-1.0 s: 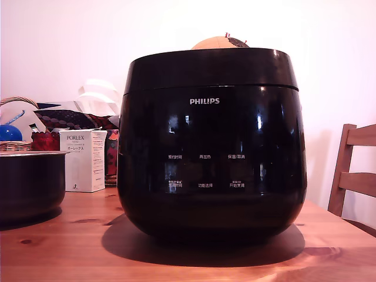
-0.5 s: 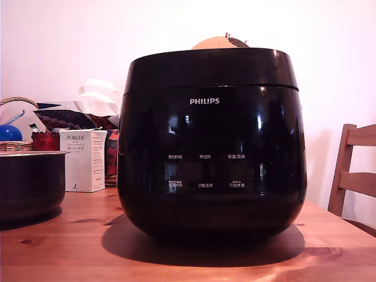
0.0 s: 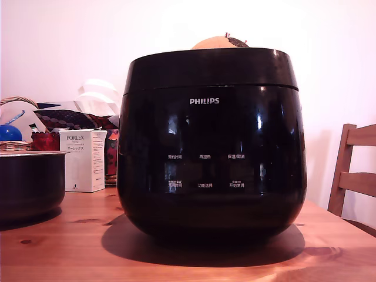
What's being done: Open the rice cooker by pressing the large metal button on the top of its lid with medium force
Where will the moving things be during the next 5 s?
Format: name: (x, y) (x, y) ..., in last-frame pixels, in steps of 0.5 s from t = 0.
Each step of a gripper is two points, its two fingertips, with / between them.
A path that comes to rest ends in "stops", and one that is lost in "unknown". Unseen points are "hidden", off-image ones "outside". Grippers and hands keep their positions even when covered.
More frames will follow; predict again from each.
black robot gripper: outside outside outside outside outside outside (218, 55)/(214, 57) (215, 56)/(212, 58) (211, 58)/(208, 59) (209, 58)/(206, 59) outside

